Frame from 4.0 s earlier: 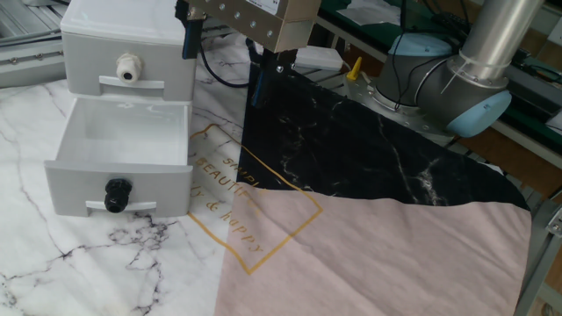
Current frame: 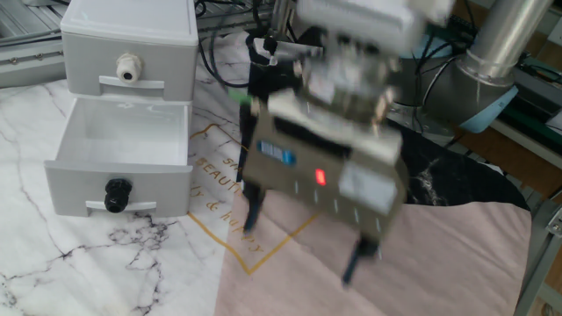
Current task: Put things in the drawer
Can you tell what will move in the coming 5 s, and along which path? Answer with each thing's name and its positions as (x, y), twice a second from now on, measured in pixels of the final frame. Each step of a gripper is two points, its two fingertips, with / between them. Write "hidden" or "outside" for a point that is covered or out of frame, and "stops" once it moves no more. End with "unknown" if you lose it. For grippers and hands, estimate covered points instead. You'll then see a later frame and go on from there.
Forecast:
robot gripper: (249, 231)/(346, 284) (252, 312)/(372, 314) outside outside outside outside outside outside outside outside outside

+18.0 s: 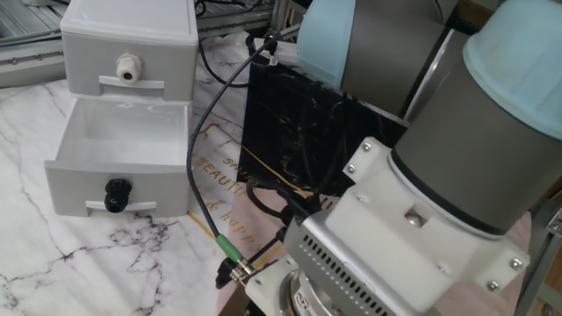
wooden block: hidden hidden hidden (220, 309) (214, 272) (206, 226) (206, 192) (233, 205) (261, 218) (220, 183) (180, 143)
robot gripper: outside outside outside (192, 297)/(253, 314) (186, 258)/(244, 285) (177, 210)/(233, 247) (176, 174)/(229, 219) (205, 187)/(257, 231) (235, 200)/(285, 243) (197, 166)/(245, 205) (158, 127)/(203, 163)

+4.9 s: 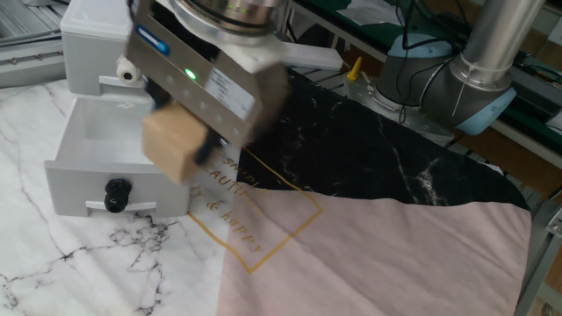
wooden block: (177, 143) (190, 140) (205, 152) (198, 140) (181, 129) (155, 114) (134, 103) (130, 115) (127, 123) (128, 129) (128, 134)
robot gripper: (155, 127)/(200, 163) (166, 124)/(212, 160) (180, 136)/(226, 171) (173, 124)/(221, 157) (156, 114)/(203, 146) (130, 101)/(176, 131) (109, 90)/(154, 119) (105, 102)/(149, 130) (103, 110)/(146, 138) (102, 117)/(146, 144) (102, 124)/(147, 149)

